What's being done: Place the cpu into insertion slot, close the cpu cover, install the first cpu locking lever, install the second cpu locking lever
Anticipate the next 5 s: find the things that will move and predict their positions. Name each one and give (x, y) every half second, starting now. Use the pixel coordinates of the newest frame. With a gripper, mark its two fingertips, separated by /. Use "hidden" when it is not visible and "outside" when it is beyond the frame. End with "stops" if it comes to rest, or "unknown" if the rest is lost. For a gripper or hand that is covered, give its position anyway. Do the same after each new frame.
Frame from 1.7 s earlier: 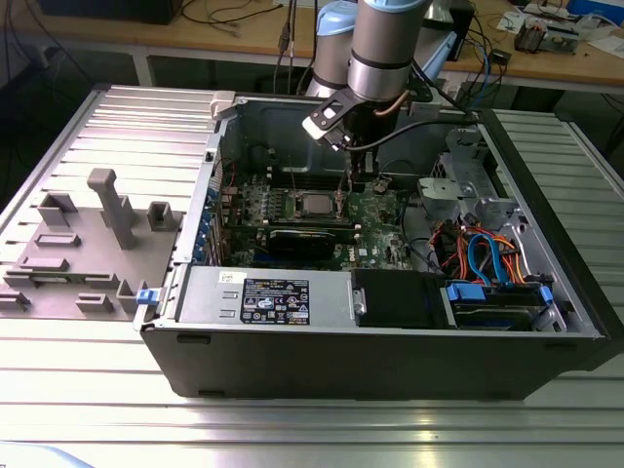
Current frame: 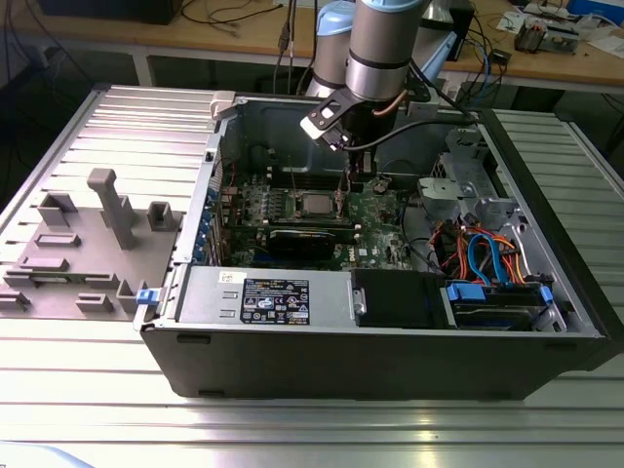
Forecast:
metal CPU socket cover: (339, 195) (336, 195) (333, 195) (330, 196) (327, 196) (318, 202) stops
gripper: (355, 190)/(355, 190) (354, 190)/(354, 190) (353, 190)/(353, 190) (352, 190)/(352, 190) (351, 190)/(351, 190) (351, 190)/(351, 190) (349, 190)/(349, 190) (340, 191)/(340, 191) stops

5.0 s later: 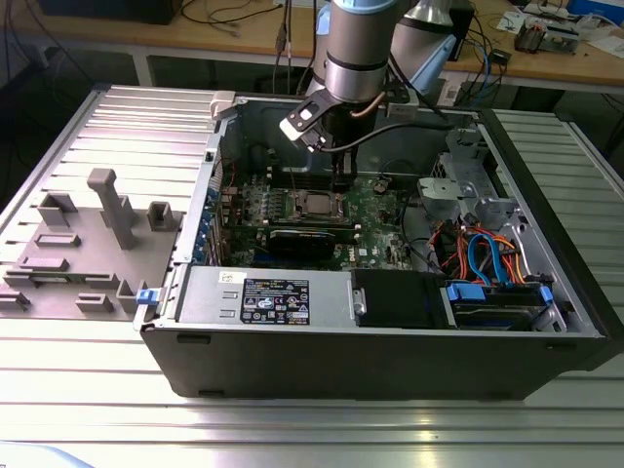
gripper: (337, 191)/(337, 191) (330, 194)/(330, 193) (317, 198)/(317, 198) (307, 200)/(307, 200) (303, 204)/(303, 204) stops

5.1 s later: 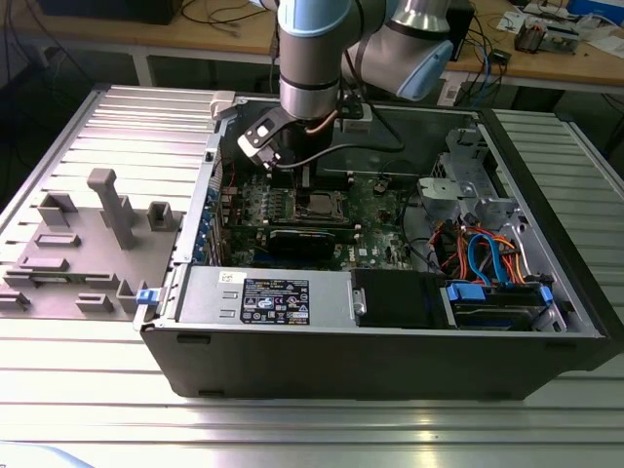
gripper: (302, 202)/(302, 202) (301, 204)/(301, 204) (300, 204)/(300, 204) (300, 205)/(300, 205) (300, 205)/(300, 204) (300, 202)/(300, 202) (303, 201)/(303, 201) (313, 202)/(313, 202) stops

